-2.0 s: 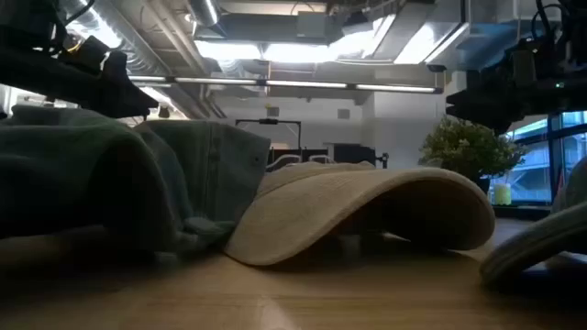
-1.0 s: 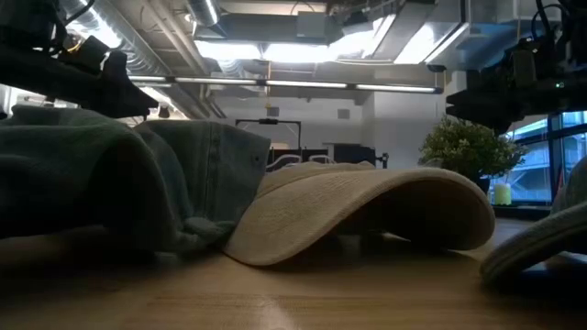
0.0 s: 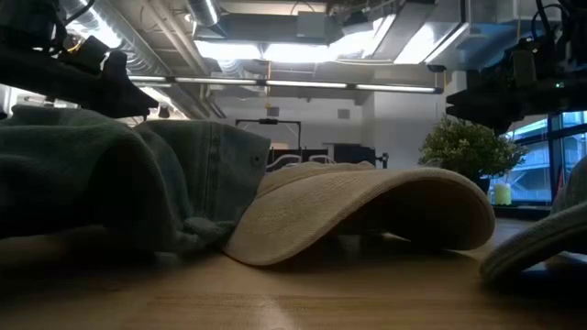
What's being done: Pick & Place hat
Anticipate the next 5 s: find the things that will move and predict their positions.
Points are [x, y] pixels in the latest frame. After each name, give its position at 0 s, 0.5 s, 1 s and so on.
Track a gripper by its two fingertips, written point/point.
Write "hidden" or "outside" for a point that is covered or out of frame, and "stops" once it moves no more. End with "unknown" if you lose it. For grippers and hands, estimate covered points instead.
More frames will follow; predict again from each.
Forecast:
robot's right gripper: [444, 103]/[445, 112] [444, 101]/[444, 113] [444, 96]/[445, 115] [447, 69]/[445, 99] outside/[439, 27] [430, 47]/[445, 89] [438, 144]/[476, 177] [411, 178]/[447, 212] [409, 187]/[442, 217] [414, 189]/[423, 198] [399, 147]/[401, 149]

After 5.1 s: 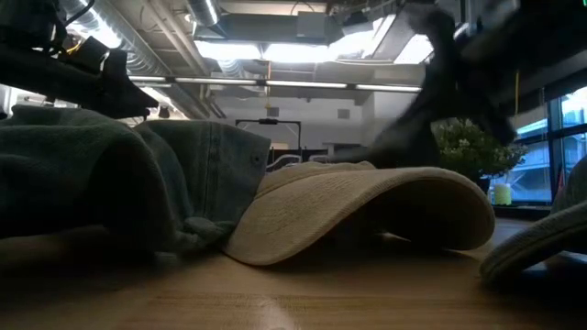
dark grey cap: [393, 156] [398, 64] [385, 59] [397, 113] [402, 133] [404, 158] [404, 160] [405, 162] [405, 163] [405, 163] [413, 162]
robot's right gripper: [396, 122]/[398, 124] [403, 18]/[404, 19] [408, 38]/[409, 38] [415, 82]/[415, 82] [414, 116]/[415, 115] [413, 138]/[416, 138] [409, 137]/[420, 136] [376, 87]/[388, 93] [340, 126]/[350, 133] [345, 157]/[349, 154] [371, 179]/[369, 171]

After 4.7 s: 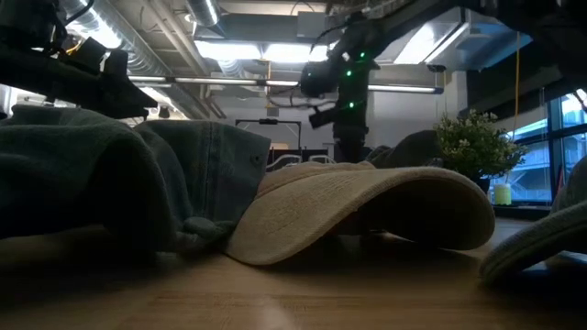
dark grey cap: [405, 163] [418, 162] [425, 161] stops
robot's left gripper: [150, 113]/[158, 105] [150, 113]/[158, 106] [150, 113]/[158, 105] [150, 113]/[158, 105] [150, 113]/[158, 105] [150, 113]/[158, 105] [154, 112]/[160, 104] [157, 113]/[164, 99] [166, 80]/[165, 58] [119, 102]/[124, 88] [68, 151]/[59, 150]
robot's right gripper: [349, 172]/[350, 168] [380, 172]/[377, 162] [391, 166]/[388, 156] [371, 134]/[373, 124] [334, 74]/[344, 78] [322, 79]/[325, 85] [320, 69]/[330, 83] [369, 59]/[373, 82] [377, 82]/[382, 102] [369, 89]/[370, 104] [380, 96]/[374, 108]

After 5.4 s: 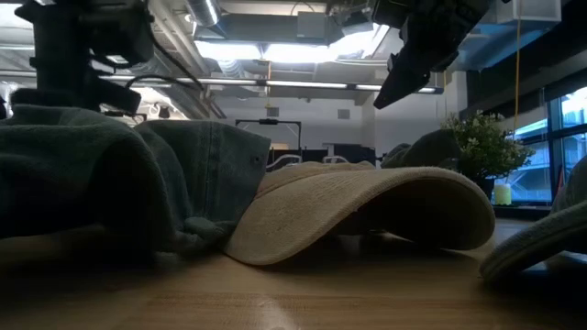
beige cap: hidden hidden hidden hidden [192, 83] [215, 64] [222, 74] [241, 78] [240, 77] [248, 78] [259, 80]
robot's left gripper: [77, 177]/[70, 180] [66, 198]/[64, 204] [76, 181]/[76, 181] [143, 96]/[143, 96] [198, 35]/[198, 36] [221, 22]/[221, 22] [227, 44]/[227, 44] [261, 28]/[261, 28] [267, 20]/[267, 20] stops
robot's right gripper: [381, 97]/[376, 108] [381, 98]/[375, 109] [384, 101]/[379, 111] [360, 66]/[363, 83] outside/[334, 18] [310, 8]/[315, 38] [299, 21]/[307, 51] [289, 29]/[300, 62] [275, 18]/[285, 51] [285, 47]/[291, 62] [284, 50]/[284, 51]

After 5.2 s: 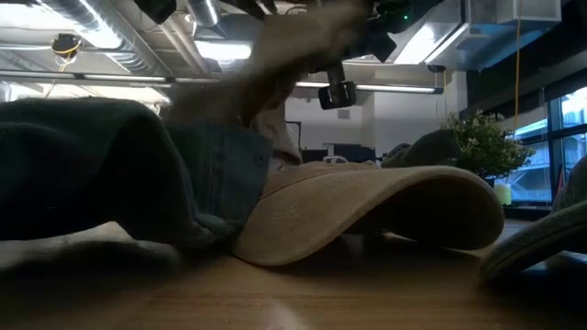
beige cap: [264, 81] [286, 77] [282, 80] [290, 129] [287, 141] [283, 153] stops
robot's left gripper: [272, 13]/[266, 20] outside [177, 17]/[175, 10] [172, 58]/[172, 54] [178, 66]/[179, 62] [178, 66]/[179, 62] [178, 66]/[179, 62] [174, 90]/[176, 88] [176, 119]/[179, 117] [233, 96]/[232, 88] [239, 158]/[242, 161]
robot's right gripper: [285, 50]/[285, 51] [287, 10]/[287, 10] [296, 36]/[296, 36] [292, 86]/[292, 87] [291, 114]/[292, 115] [292, 120]/[294, 123] [295, 103]/[305, 115] [307, 40]/[314, 57] [298, 3]/[302, 27] [324, 22]/[329, 48] [334, 36]/[338, 60]

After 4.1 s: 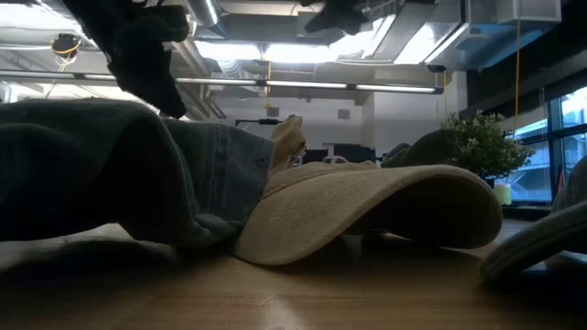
black cap: hidden hidden hidden hidden hidden hidden [239, 108] [254, 87] [266, 70] [263, 64] [262, 62]
robot's left gripper: [182, 116]/[185, 113] [242, 106]/[242, 99] [243, 159]/[245, 167] [238, 182]/[236, 202] [227, 183]/[227, 190] [238, 135]/[238, 135] [264, 45]/[264, 45] [276, 24]/[276, 24] outside outside outside
robot's right gripper: [304, 7]/[308, 31] [329, 27]/[334, 52] [335, 36]/[338, 60] [336, 38]/[339, 62] [336, 38]/[339, 62] [334, 36]/[341, 62] [323, 8]/[333, 43] outside/[310, 22] outside/[299, 22] [295, 7]/[301, 33] [294, 1]/[300, 29]

